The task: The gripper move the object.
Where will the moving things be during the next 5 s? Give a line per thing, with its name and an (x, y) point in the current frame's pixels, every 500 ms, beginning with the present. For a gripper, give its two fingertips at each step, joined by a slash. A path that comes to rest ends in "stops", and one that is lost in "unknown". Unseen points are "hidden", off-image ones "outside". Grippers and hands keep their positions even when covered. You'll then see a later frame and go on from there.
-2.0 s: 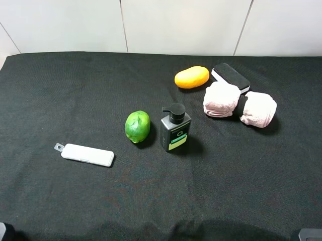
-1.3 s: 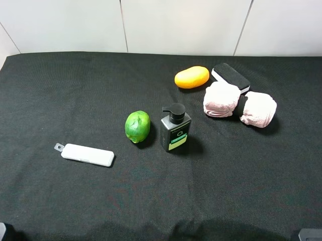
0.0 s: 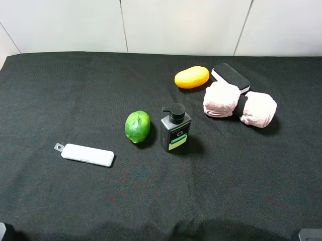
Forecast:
black robot gripper: outside outside outside outside outside (5, 145)/(2, 138) (19, 157)/(17, 128) (42, 158)/(43, 130) (61, 159)/(62, 132) (73, 161)/(74, 134) (84, 161)/(86, 136)

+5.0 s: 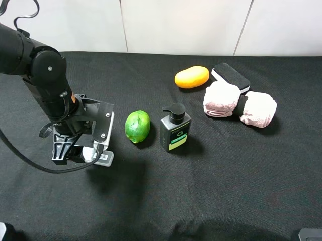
black robot gripper: (84, 162)/(86, 136) (86, 160)/(88, 134) (86, 159)/(88, 134) (87, 159)/(89, 134) (90, 158)/(91, 133) (90, 157)/(92, 133) (89, 160)/(91, 136) (88, 163)/(90, 138) stops

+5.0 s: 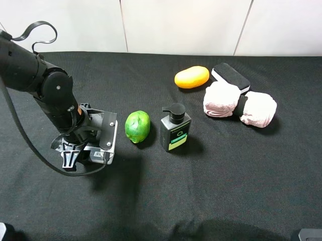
white flat plastic case with hang tab: (86, 154) (86, 153) (86, 152) (86, 151) (85, 152) (81, 157) (79, 160) (80, 159) (85, 145) (90, 115) (97, 88)
black robot gripper: (88, 164)/(91, 140) (88, 163)/(91, 140) (87, 160)/(90, 143) (87, 159)/(89, 144) (87, 160)/(88, 144) (87, 163)/(82, 149) (87, 164)/(78, 152) (89, 162)/(77, 152) (95, 147)/(82, 139) (100, 117)/(87, 110) (107, 90)/(92, 83)

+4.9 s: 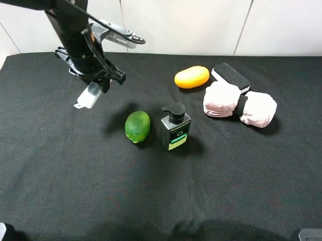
white flat plastic case with hang tab: (95, 90) (108, 77) (124, 69) (136, 73) (148, 82) (150, 88) (150, 92) (151, 90) stops
black robot gripper: (105, 92)/(91, 85) (117, 80)/(103, 73) (132, 73)/(119, 67) (144, 76)/(131, 70) (156, 84)/(142, 79) (157, 89)/(145, 84) (158, 92)/(146, 87) (159, 91)/(147, 86) (161, 91)/(146, 85) (164, 92)/(143, 85) (162, 81)/(139, 71)

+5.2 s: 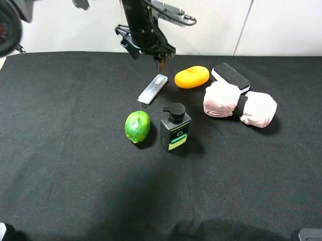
black robot gripper: (160, 71)/(135, 59) (144, 53)/(117, 40) (113, 52)/(93, 40) (61, 81)/(59, 73) outside outside outside outside outside outside outside

